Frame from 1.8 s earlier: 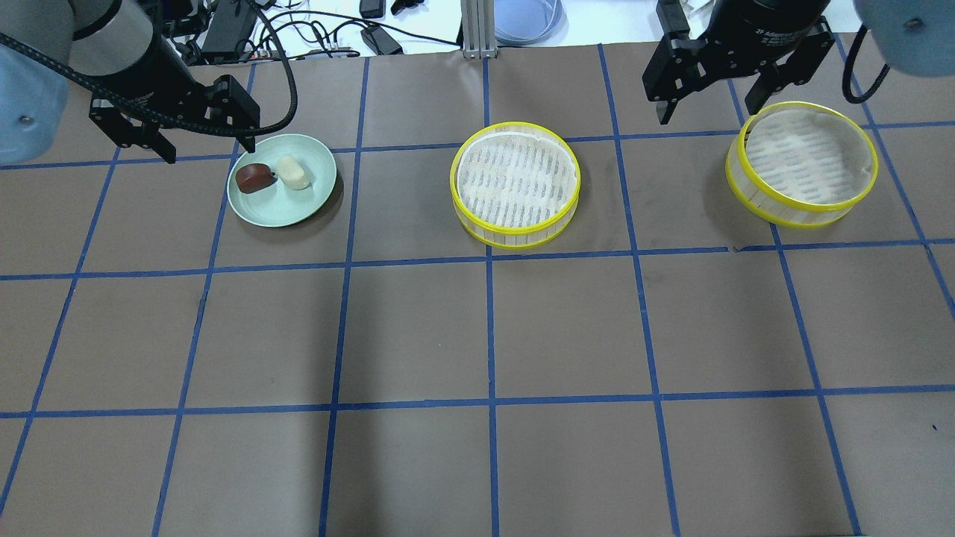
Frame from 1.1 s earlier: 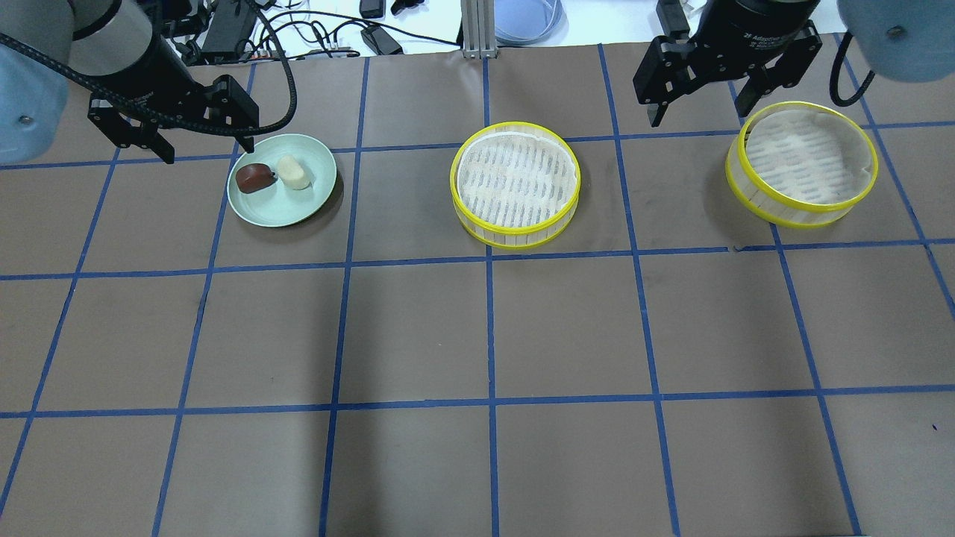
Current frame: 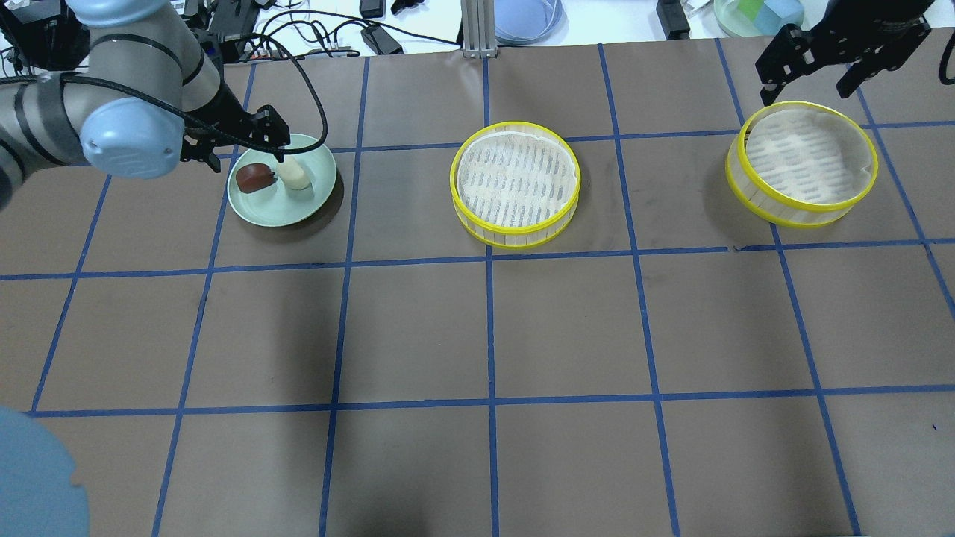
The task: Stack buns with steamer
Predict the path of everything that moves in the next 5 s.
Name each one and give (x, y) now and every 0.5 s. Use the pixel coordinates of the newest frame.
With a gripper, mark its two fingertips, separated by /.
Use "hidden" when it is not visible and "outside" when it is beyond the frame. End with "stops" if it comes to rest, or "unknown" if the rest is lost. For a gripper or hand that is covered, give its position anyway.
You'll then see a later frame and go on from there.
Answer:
white bun: (294, 173) (294, 173) (294, 172) (288, 145) hidden hidden hidden (491, 182) stops
yellow-rimmed steamer tray: (801, 163) (801, 163) (801, 163) (801, 163) (801, 163) (801, 163) (801, 163) (808, 158) (816, 153) (764, 106) (631, 100)
robot's left gripper: (236, 170)/(290, 158) (264, 181)/(309, 166) (278, 189)/(311, 178) (292, 157)/(300, 154) (353, 123)/(358, 118) (456, 144)/(459, 139) (495, 174)/(500, 169) (468, 183)/(501, 148) (373, 147)/(419, 117) (267, 142)/(320, 141) (245, 148)/(289, 164)
robot's right gripper: (782, 98)/(851, 90) (806, 94)/(875, 84) (810, 98)/(878, 88) (848, 112)/(911, 104) (861, 133)/(918, 125) (859, 159)/(906, 153) (858, 166)/(895, 161) (871, 165)/(878, 164) (884, 142)/(890, 142) (841, 93)/(847, 93) (709, 95)/(716, 96)

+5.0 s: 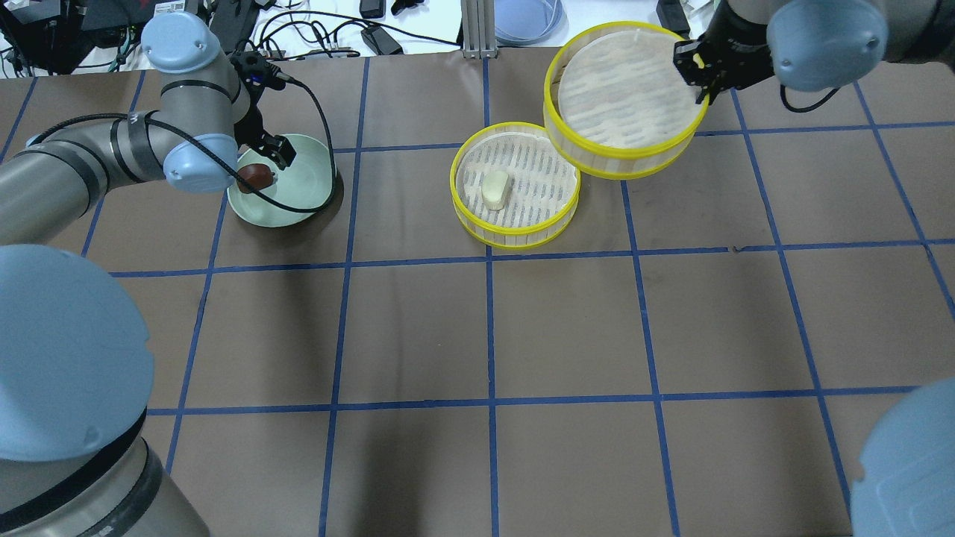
brown bun: (255, 178) (255, 178) (255, 178) (276, 162) (317, 131) (383, 130) (437, 135) (454, 146) (464, 158) (515, 147) (529, 135)
yellow-rimmed steamer tray: (625, 100) (585, 120) (544, 140) (522, 153) (518, 159) stops
robot's left gripper: (244, 149)/(288, 165) (242, 167)/(277, 188) (249, 178)/(268, 190) (258, 159)/(266, 161) (312, 128)/(319, 126) (384, 129)/(389, 126) (437, 134)/(441, 130) (461, 145)/(466, 138) (462, 163)/(488, 121) (461, 160)/(493, 110) (376, 130)/(424, 96)
robot's right gripper: (704, 98)/(711, 98) (641, 142)/(647, 143) (597, 158)/(603, 159) (588, 160)/(593, 161) (586, 167)/(591, 168) (585, 169)/(590, 170) (578, 170)/(583, 171) (574, 166)/(585, 169) (572, 140)/(625, 150) (642, 121)/(717, 132) (676, 147)/(770, 152)

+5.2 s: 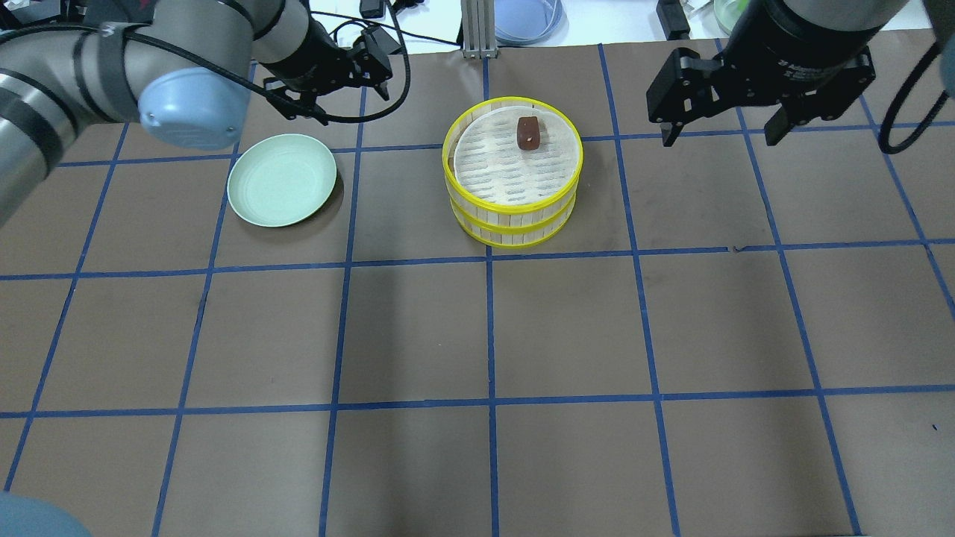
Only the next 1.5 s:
robot's left gripper: (334, 122)/(388, 97) (218, 138)/(284, 132) (167, 160)/(239, 156) (166, 174)/(239, 170)
robot's right gripper: (669, 138)/(763, 138) (656, 77)/(745, 70) (654, 78)/(742, 70) (641, 85)/(727, 80)

